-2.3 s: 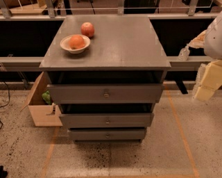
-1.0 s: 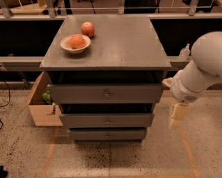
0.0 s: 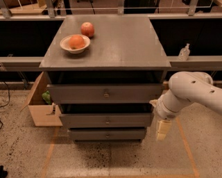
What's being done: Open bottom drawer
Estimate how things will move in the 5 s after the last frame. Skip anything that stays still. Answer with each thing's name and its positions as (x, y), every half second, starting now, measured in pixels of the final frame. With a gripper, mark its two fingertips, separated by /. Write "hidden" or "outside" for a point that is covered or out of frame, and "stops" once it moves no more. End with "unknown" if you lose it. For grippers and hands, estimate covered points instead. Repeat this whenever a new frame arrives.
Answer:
robot gripper: (150, 102)/(160, 139) (143, 115)/(152, 150) (136, 124)/(144, 158) (129, 131)/(136, 163) (127, 134)/(133, 165) (129, 136)/(132, 166) (128, 137)/(131, 166) (129, 134)/(130, 163) (128, 131)/(129, 159) (128, 128)/(129, 154) (128, 127)/(129, 152)

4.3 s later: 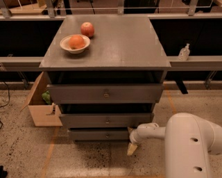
robot gripper: (128, 128)/(129, 155) (128, 127)/(129, 152) (128, 127)/(128, 149) (127, 128)/(127, 146) (127, 128)/(127, 144) (127, 129)/(127, 142) (127, 130)/(127, 140) (127, 130)/(127, 140) (127, 130)/(127, 144) (127, 130)/(128, 149) (126, 129)/(129, 151)

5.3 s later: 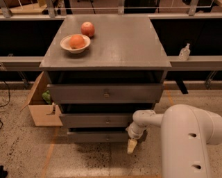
robot gripper: (126, 129)/(129, 153) (126, 133)/(128, 150) (126, 131)/(129, 154) (126, 130)/(129, 158) (126, 130)/(127, 159) (126, 130)/(127, 157) (126, 129)/(127, 155) (126, 128)/(127, 152) (126, 129)/(126, 148) (126, 131)/(126, 144) (126, 133)/(126, 139)

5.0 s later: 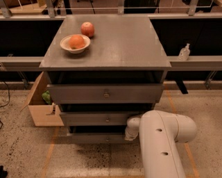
robot gripper: (126, 133)/(126, 139) (126, 134)/(126, 142) (126, 135)/(126, 143) (126, 136)/(126, 143) (126, 138)/(126, 146) (125, 139)/(126, 147) (126, 139)/(126, 144) (125, 137)/(125, 142) (125, 135)/(125, 138) (124, 134)/(123, 137) (122, 134)/(122, 137)

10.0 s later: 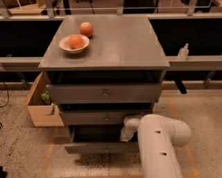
robot gripper: (121, 138)/(122, 141) (121, 138)/(122, 141) (121, 138)/(122, 141) (121, 138)/(122, 141) (121, 138)/(122, 141) (121, 138)/(122, 141) (121, 138)/(122, 141) (121, 138)/(122, 141) (121, 138)/(122, 141) (126, 136)/(127, 139) (131, 134)/(131, 137)

